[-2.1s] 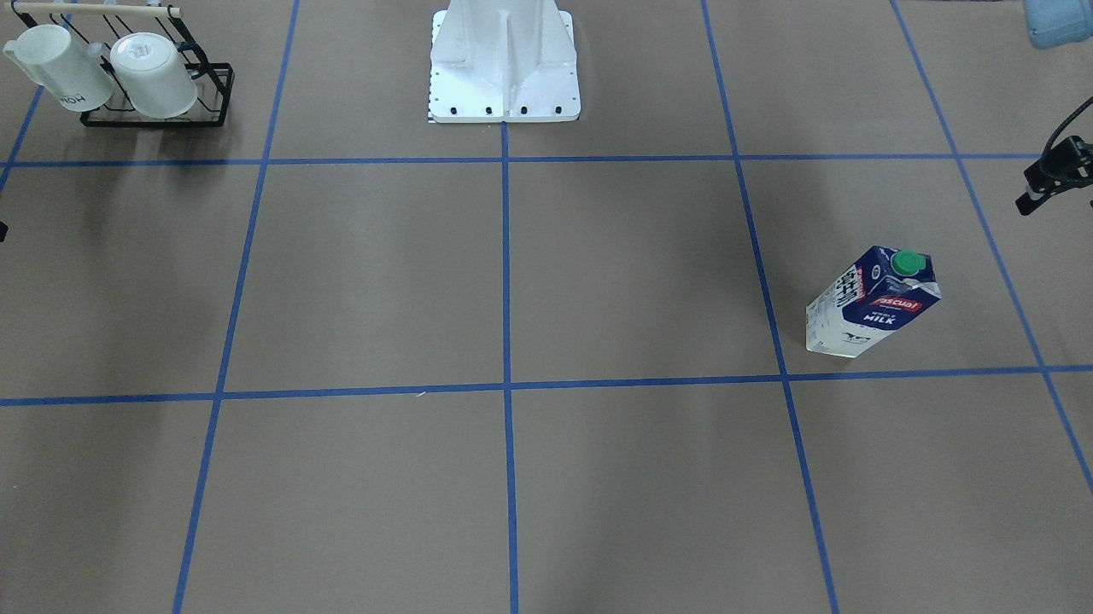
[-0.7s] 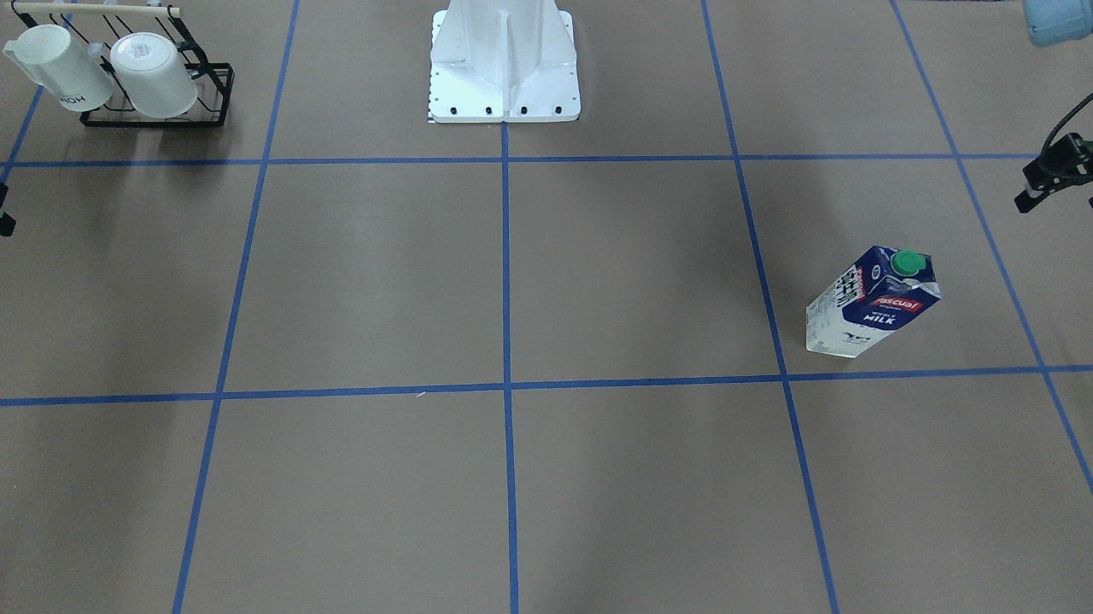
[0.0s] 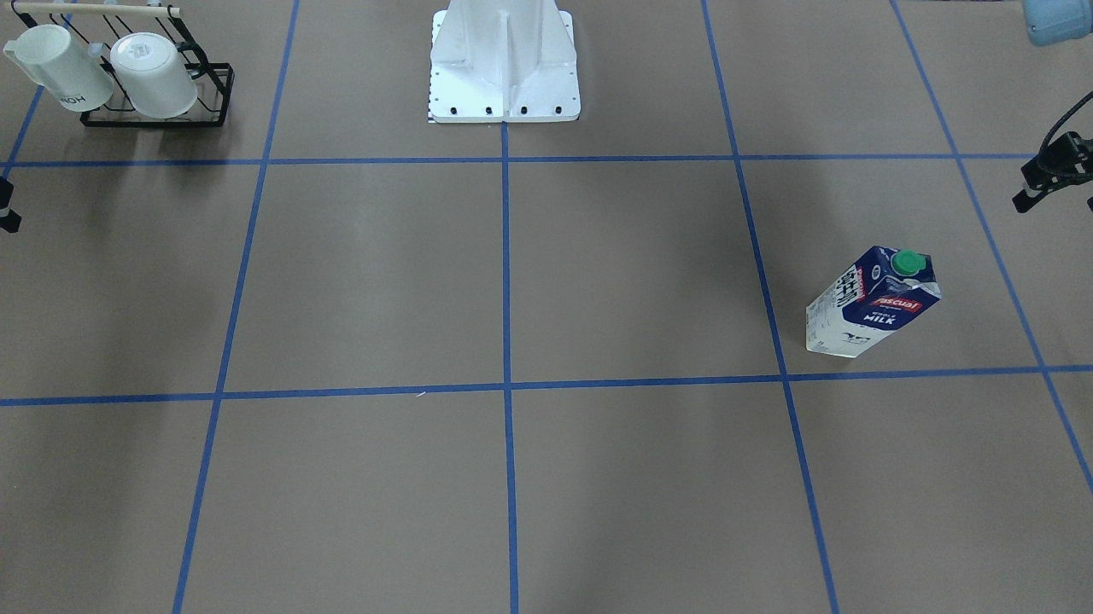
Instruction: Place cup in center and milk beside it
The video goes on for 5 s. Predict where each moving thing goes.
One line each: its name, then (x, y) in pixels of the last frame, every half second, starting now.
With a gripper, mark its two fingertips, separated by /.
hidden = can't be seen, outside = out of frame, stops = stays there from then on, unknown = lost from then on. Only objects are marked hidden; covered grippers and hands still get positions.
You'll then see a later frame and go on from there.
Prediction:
robot's right gripper: (13, 229)/outside outside outside outside outside outside outside outside outside outside (96, 336)/(92, 339)

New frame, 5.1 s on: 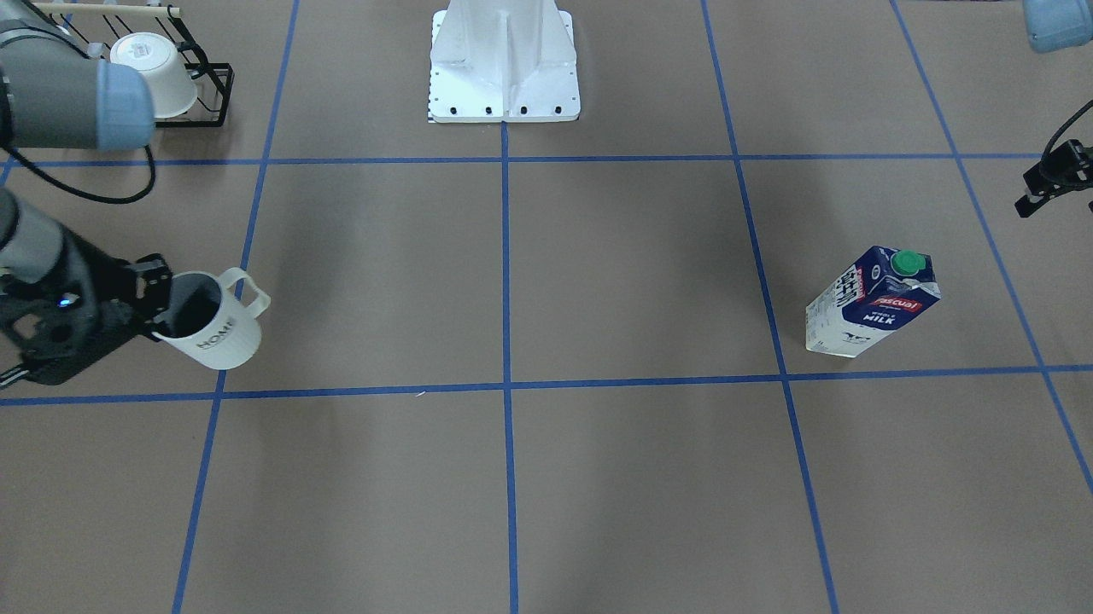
white mug with dark interior: (213, 319) (329, 328) (445, 337) (484, 345) (495, 353) (506, 361) (510, 370) stops
robot's left gripper: (1091, 214)/(1023, 213) (1091, 213)/(1023, 212) (1091, 213)/(1023, 212) (1091, 212)/(1023, 211) outside/(1024, 209) outside/(1024, 209) outside/(1024, 207) (1087, 208)/(1019, 210) (1012, 237)/(945, 238) (965, 261)/(891, 259) (956, 266)/(883, 262)
robot's right gripper: (156, 333)/(153, 335) (349, 345)/(346, 347) (425, 351)/(423, 353) (459, 362)/(456, 364) (474, 365)/(472, 366) (477, 374)/(475, 376) (491, 374)/(481, 381) (509, 357)/(448, 397) (348, 324)/(272, 358) (206, 297)/(121, 321) (171, 297)/(86, 319)

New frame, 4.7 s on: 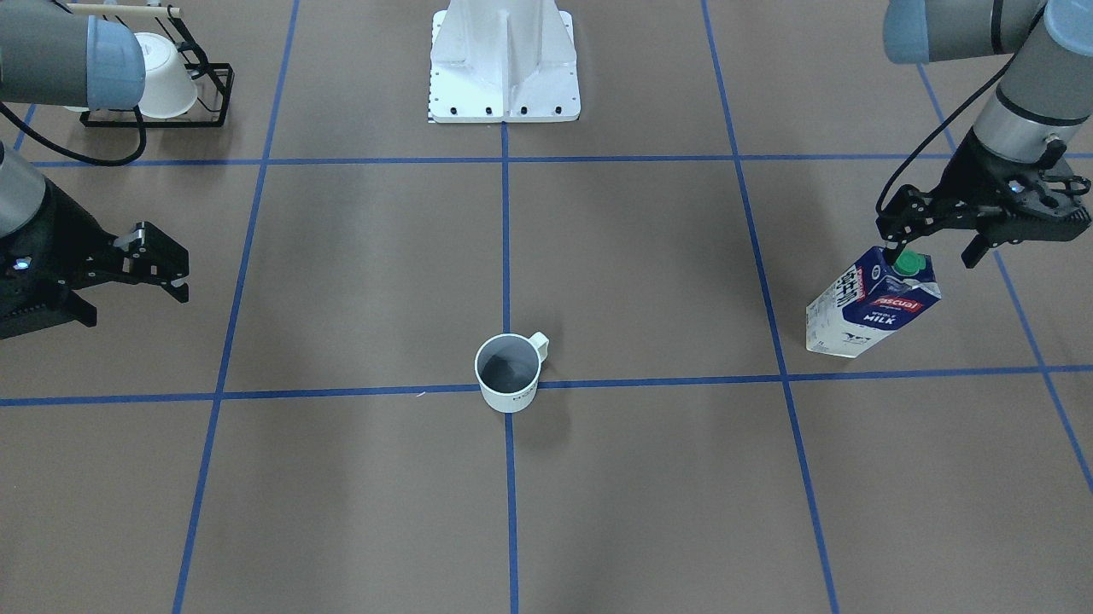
blue and white milk carton: (871, 302) (871, 302) (871, 302) (871, 302) (871, 302) (866, 302) (860, 302) (838, 299) (806, 297) (710, 338) (614, 378)
robot's left gripper: (963, 264)/(889, 261) (949, 266)/(878, 261) (946, 273)/(876, 269) (944, 279)/(875, 274) (930, 285)/(862, 280) (924, 292)/(857, 288) (897, 299)/(849, 295) (877, 279)/(835, 274) (847, 284)/(801, 283) (705, 336)/(661, 340) (632, 371)/(588, 376)
robot's right gripper: (186, 296)/(101, 319) (171, 297)/(86, 319) (165, 298)/(80, 319) (147, 299)/(61, 317) (146, 299)/(60, 317) (147, 300)/(61, 318) (148, 300)/(62, 318) (152, 301)/(66, 319) (151, 301)/(65, 319) (103, 303)/(15, 316) (77, 302)/outside

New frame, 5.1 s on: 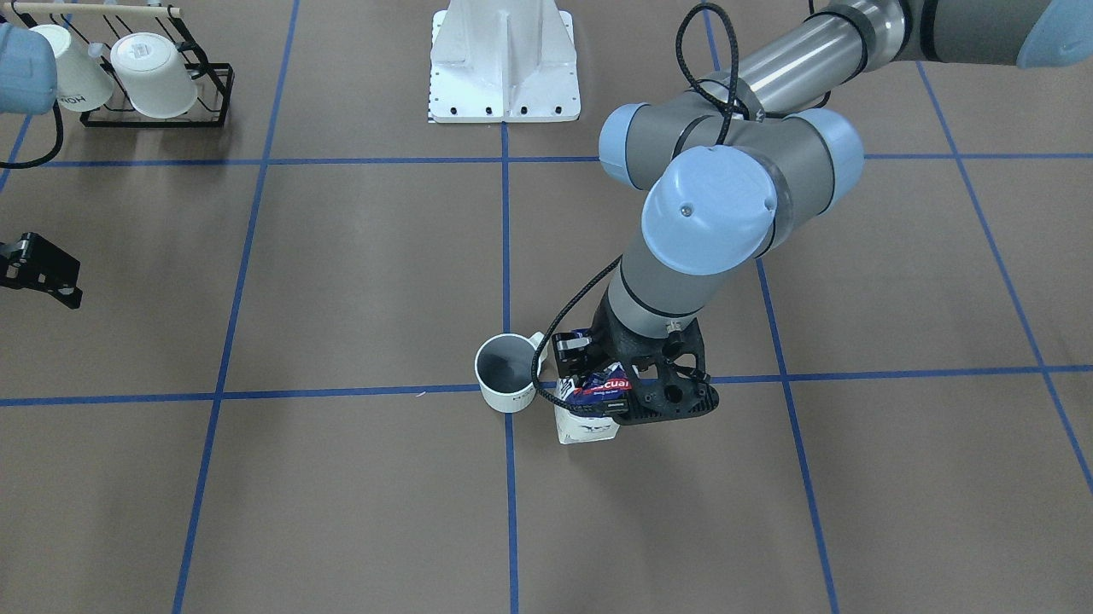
robot's left gripper: (624, 372)/(580, 376) (607, 371)/(564, 374) (613, 376)/(550, 380) (643, 353)/(568, 358) (817, 283)/(741, 281) (1035, 253)/(955, 242) outside/(1070, 201) outside/(1069, 195) outside/(1068, 199) outside/(1049, 199) (1080, 209)/(1009, 200)
robot's right gripper: (75, 302)/outside (75, 302)/outside (76, 302)/outside (68, 304)/outside outside outside outside outside outside outside outside

